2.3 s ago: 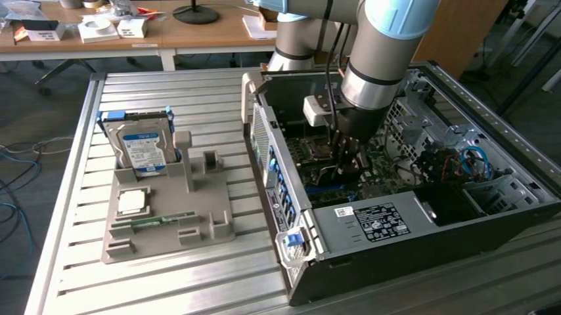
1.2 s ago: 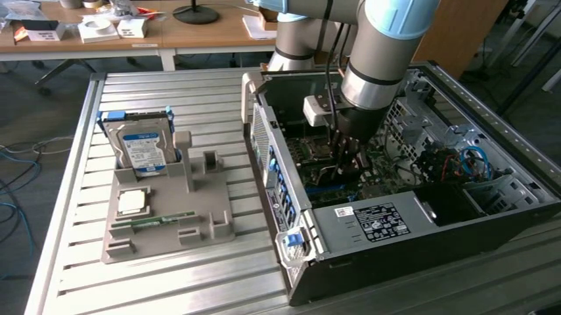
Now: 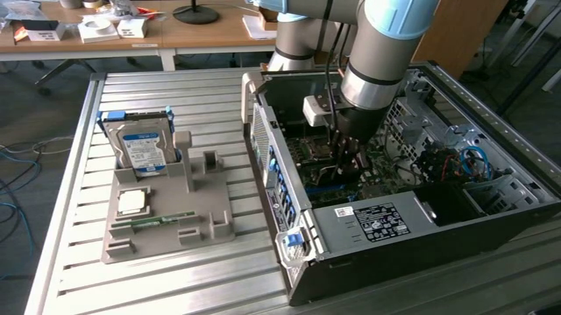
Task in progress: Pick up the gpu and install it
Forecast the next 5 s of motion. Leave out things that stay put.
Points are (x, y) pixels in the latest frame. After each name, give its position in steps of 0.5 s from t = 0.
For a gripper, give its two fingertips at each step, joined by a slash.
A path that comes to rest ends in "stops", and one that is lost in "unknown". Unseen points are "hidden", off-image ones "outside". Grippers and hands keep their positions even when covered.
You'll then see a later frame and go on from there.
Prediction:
gripper: (334, 170)/(337, 177) (333, 171)/(336, 177) (333, 171)/(336, 178) (333, 171)/(336, 178) (332, 171)/(336, 179) (332, 169)/(337, 179) (334, 163)/(339, 173) (337, 155)/(342, 165) (340, 146)/(345, 156) (341, 143)/(346, 153) (342, 141)/(347, 151)

